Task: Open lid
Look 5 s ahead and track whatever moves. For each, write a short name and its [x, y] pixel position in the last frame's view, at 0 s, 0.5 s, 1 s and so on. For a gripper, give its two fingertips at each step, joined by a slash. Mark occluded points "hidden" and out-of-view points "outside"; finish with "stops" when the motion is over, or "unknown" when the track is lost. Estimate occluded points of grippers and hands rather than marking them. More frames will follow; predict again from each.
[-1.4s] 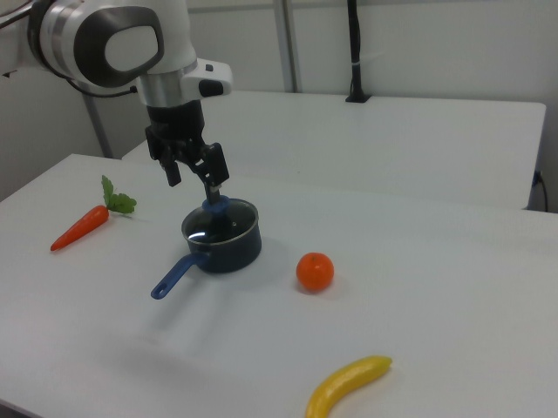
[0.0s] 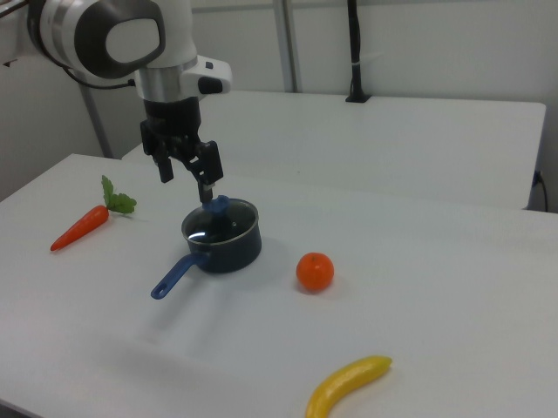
glass lid with blue knob: [220, 219] [220, 219] [220, 219] [220, 219] [220, 218] [221, 217] [231, 232] [243, 251] [255, 273] [262, 305] [265, 308]
gripper: [205, 199]/[170, 181] [231, 190]/[199, 170] [227, 200]/[208, 175] [218, 203]/[208, 176] [219, 216]/[209, 191] [221, 216]/[215, 200] [225, 206]/[220, 190] [237, 215]/[230, 199] [263, 268]/[250, 252] [269, 305]/[255, 288] [273, 307]/[260, 289]

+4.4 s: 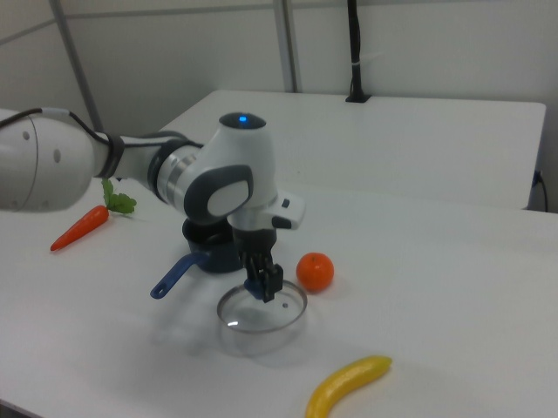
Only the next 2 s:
glass lid with blue knob: [262, 305] [264, 308] [267, 310] stops
gripper: [268, 299]/[254, 283] [273, 307]/[260, 289] [273, 307]/[260, 289] [273, 317]/[258, 295] [274, 311]/[253, 283]

